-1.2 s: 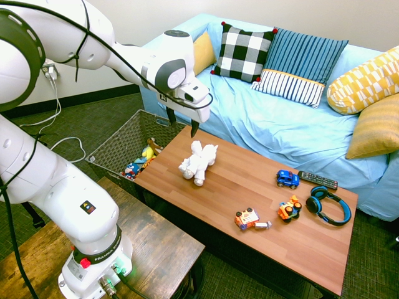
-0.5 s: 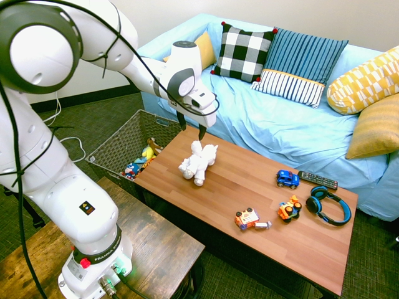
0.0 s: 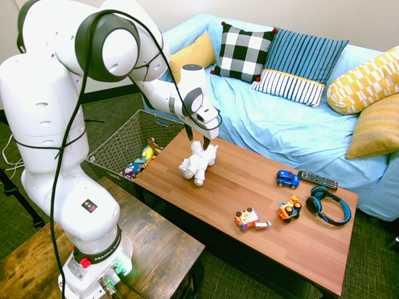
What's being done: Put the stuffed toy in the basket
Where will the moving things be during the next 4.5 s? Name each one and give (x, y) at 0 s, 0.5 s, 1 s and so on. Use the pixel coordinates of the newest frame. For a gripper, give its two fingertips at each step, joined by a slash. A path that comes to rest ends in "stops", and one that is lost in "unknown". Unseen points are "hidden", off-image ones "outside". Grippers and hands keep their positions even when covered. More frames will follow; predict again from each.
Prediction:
white stuffed animal: (199, 163) (199, 163) (198, 163) (195, 158) (183, 146) (159, 134) (135, 121) (136, 128) (136, 135) (136, 141)
gripper: (205, 148)/(193, 139) (210, 161)/(198, 152) (208, 167)/(198, 158) (206, 167)/(198, 160) (191, 142)/(188, 140) (157, 121)/(155, 120) (142, 121)/(140, 120) (139, 137)/(137, 136) (141, 142)/(139, 141) (142, 142)/(137, 140)

